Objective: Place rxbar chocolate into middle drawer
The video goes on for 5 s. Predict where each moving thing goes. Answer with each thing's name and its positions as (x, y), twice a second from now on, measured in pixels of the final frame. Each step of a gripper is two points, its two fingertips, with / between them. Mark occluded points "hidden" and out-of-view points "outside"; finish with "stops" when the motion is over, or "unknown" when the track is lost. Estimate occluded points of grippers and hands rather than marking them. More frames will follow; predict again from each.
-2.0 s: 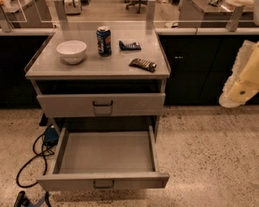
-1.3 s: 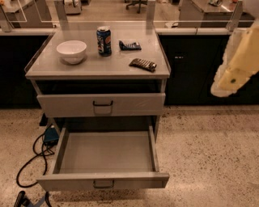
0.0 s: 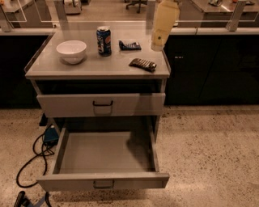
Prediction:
robot gripper with yellow fingers: (157, 49)/(156, 0) (169, 49)/(167, 1) (167, 57)/(166, 16) (157, 63)/(156, 30) (155, 61)/(155, 29) (151, 66)/(153, 35) (146, 71)/(150, 41) (145, 74)/(150, 49) (144, 75)/(151, 52) (143, 75)/(151, 55) (142, 75)/(151, 55)

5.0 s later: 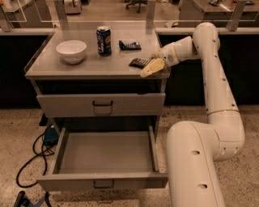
dark chocolate RXBAR: (143, 65) (143, 65) (143, 64) (145, 62) (150, 55) (152, 47) (142, 55) (140, 54) (135, 44) (122, 33) (120, 32)
robot gripper with yellow fingers: (142, 75)/(151, 55) (141, 73)/(150, 56) (141, 69)/(147, 58) (144, 64)/(147, 57) (149, 58)/(151, 50) (151, 49)/(154, 42) (141, 56)/(144, 51) (139, 54)/(142, 50) (132, 43)/(136, 41) (119, 30)/(124, 30) (117, 30)/(122, 30)

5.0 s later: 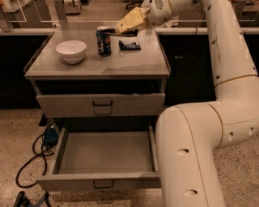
dark chocolate RXBAR: (120, 32) (129, 28) (133, 22) (134, 15) (136, 8) hidden hidden hidden hidden hidden hidden
robot gripper with yellow fingers: (117, 30)/(122, 30) (128, 22)/(136, 28) (132, 15)/(142, 22) (134, 7)/(144, 15) (135, 0)/(145, 8) outside outside outside outside outside outside

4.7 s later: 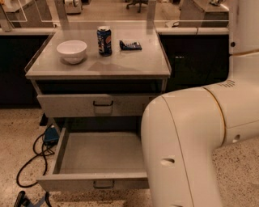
dark chocolate RXBAR: hidden hidden hidden (120, 34) (117, 43) (127, 68) (133, 83) (140, 105) (153, 151) (153, 156) (149, 158)
robot gripper with yellow fingers: outside outside outside (114, 33)/(120, 31) (111, 42)/(117, 40) (121, 67)/(127, 65) (127, 81)/(132, 80) (133, 104)/(138, 102) (147, 150)/(151, 149) (148, 155)/(152, 153) (144, 157)/(148, 154)

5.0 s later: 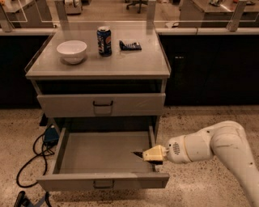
dark chocolate RXBAR: (149, 158) (146, 157) (141, 155) (136, 152) (133, 149) (132, 147) (132, 146) (126, 150) (122, 151) stops
robot gripper with yellow fingers: (144, 157)/(148, 154) (142, 157)/(146, 154) (139, 155)/(142, 152) (134, 153)/(137, 149) (132, 150)/(135, 147) (131, 148)/(134, 145) (130, 148)/(133, 144) (124, 151)/(127, 148) (121, 152)/(124, 149) stops

